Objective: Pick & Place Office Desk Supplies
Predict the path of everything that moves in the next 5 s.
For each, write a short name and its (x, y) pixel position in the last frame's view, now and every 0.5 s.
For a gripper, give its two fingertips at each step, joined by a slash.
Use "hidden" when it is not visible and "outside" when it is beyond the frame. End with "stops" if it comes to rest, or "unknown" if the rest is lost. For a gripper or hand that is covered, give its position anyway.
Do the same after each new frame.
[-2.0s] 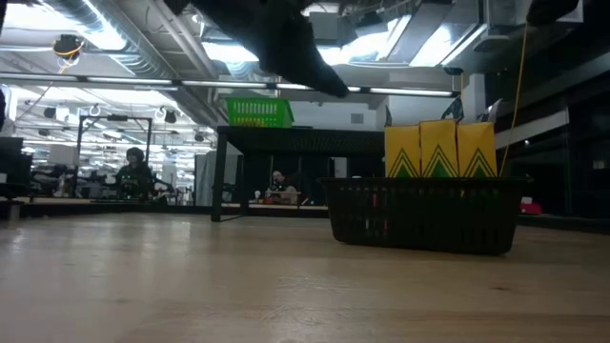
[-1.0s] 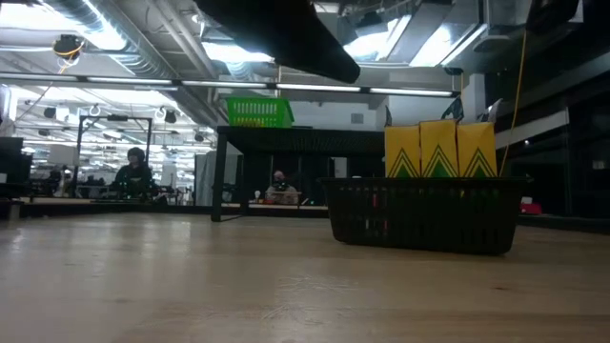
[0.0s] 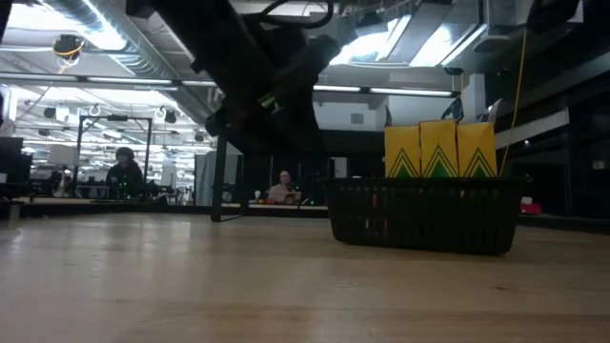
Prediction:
red plastic basket: (419, 209) (419, 209) (419, 209) (419, 209) (419, 209) (419, 209) (419, 209) (419, 209) (417, 166) (404, 80) (391, 71)
left gripper: (321, 152)/(284, 156) (332, 143)/(299, 148) (338, 111)/(315, 118) (339, 112)/(317, 121) (340, 115)/(319, 124) (342, 118)/(321, 127) (340, 121)/(321, 129) (328, 129)/(315, 135) (320, 133)/(309, 140) (320, 134)/(309, 141) (324, 131)/(314, 138)
right gripper: (528, 25)/(536, 30) (517, 26)/(526, 32) (473, 48)/(485, 57) (469, 61)/(484, 74) (471, 112)/(491, 122) (473, 161)/(498, 170) (469, 183)/(496, 191) (471, 194)/(484, 198) (459, 141)/(467, 145) (451, 61)/(460, 65) (427, 59)/(435, 63)

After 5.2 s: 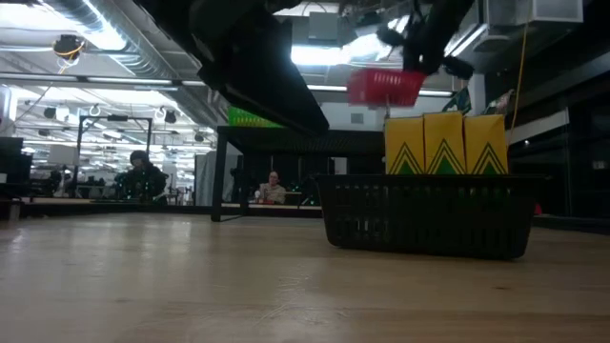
red plastic basket: (386, 88) (360, 113) (338, 110) (332, 113) (329, 111) (328, 111) (328, 111) (327, 111) (326, 111) stops
left gripper: (327, 130)/(316, 136) (322, 128)/(312, 135) (315, 127)/(305, 135) stops
right gripper: (414, 80)/(420, 82) (381, 108)/(387, 110) (359, 104)/(366, 107) (353, 106)/(361, 111) (350, 104)/(357, 112) (349, 104)/(356, 112) (349, 104)/(356, 112) (348, 104)/(356, 112) (348, 104)/(355, 113) (345, 103)/(353, 114) (335, 102)/(353, 114)

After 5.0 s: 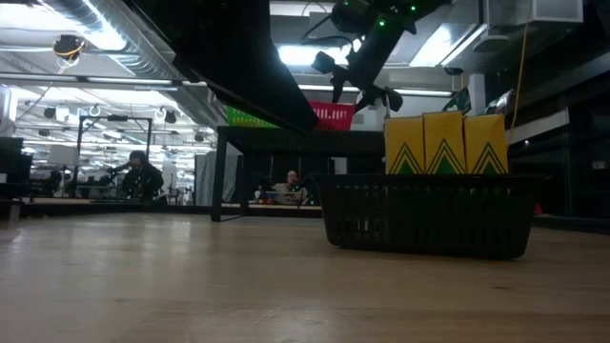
left gripper: (317, 124)/(307, 132) (317, 124)/(307, 132) (317, 123)/(307, 131) (316, 121)/(306, 131) (315, 120)/(304, 131) (314, 120)/(303, 131) (308, 110)/(297, 121) (293, 82)/(282, 92) (278, 54)/(266, 63) (228, 68)/(169, 87) (185, 96)/(135, 115)
right gripper: (335, 102)/(353, 113) (341, 103)/(354, 116) (356, 104)/(361, 102) (364, 129)/(369, 128) (356, 129)/(361, 127) (348, 129)/(353, 127) (353, 121)/(358, 119) (381, 98)/(387, 96) (409, 75)/(416, 73) (412, 50)/(420, 51) (419, 56)/(427, 61)

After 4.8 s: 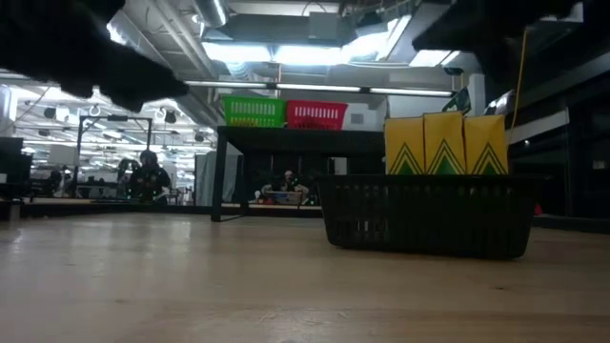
black basket with yellow boxes: (429, 215) (429, 215) (429, 215) (429, 215) (429, 215) (429, 215) (433, 210) (437, 191) (387, 182) (343, 108) hidden
left gripper: (188, 90)/(136, 110) (180, 109)/(132, 127) (179, 113)/(128, 131) (177, 114)/(128, 133) (177, 115)/(127, 134) (176, 118)/(125, 138) (176, 119)/(125, 138) (174, 122)/(124, 140) (174, 127)/(123, 142) (174, 122)/(125, 140) (174, 120)/(124, 140)
right gripper: (413, 43)/(420, 47) (431, 83)/(439, 91) (443, 103)/(462, 117) (451, 123)/(474, 138) (462, 153)/(486, 164) (468, 179)/(487, 186) (468, 183)/(480, 188) (464, 170)/(475, 175) (425, 147)/(436, 152) (410, 104)/(420, 110) outside

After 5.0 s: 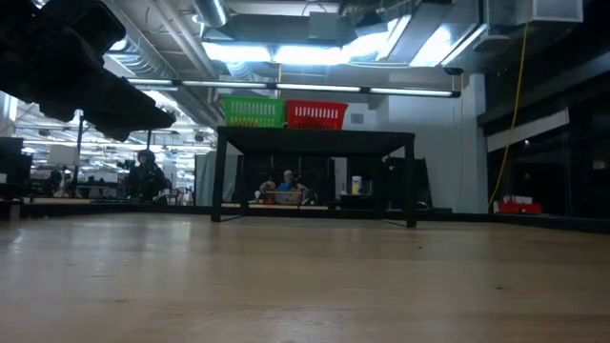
black basket with yellow boxes: hidden (351, 2) (381, 37) (380, 74) (382, 101) (379, 114) stops
left gripper: (174, 120)/(124, 140) (167, 120)/(124, 142) (157, 118)/(124, 142) (146, 109)/(116, 145) (141, 105)/(112, 147) stops
right gripper: outside outside (412, 21)/(417, 23) (408, 58)/(414, 60) (409, 88)/(415, 90) (406, 107)/(411, 109) (401, 113)/(406, 116) stops

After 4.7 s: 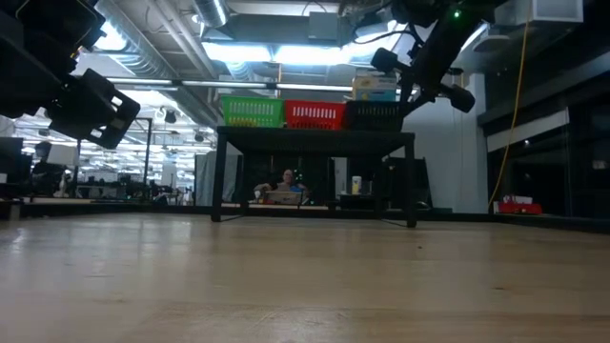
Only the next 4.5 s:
left gripper: (139, 107)/(112, 148) (138, 108)/(112, 149) (138, 109)/(111, 150) (138, 110)/(111, 151) (138, 110)/(111, 151) (144, 86)/(119, 130) (154, 48)/(133, 95) (159, 30)/(135, 81) (141, 42)/(126, 84) (143, 61)/(124, 100)
right gripper: (401, 111)/(406, 114) (404, 110)/(409, 114) (403, 111)/(407, 116) (399, 113)/(403, 120) (392, 104)/(405, 118) outside outside outside outside outside

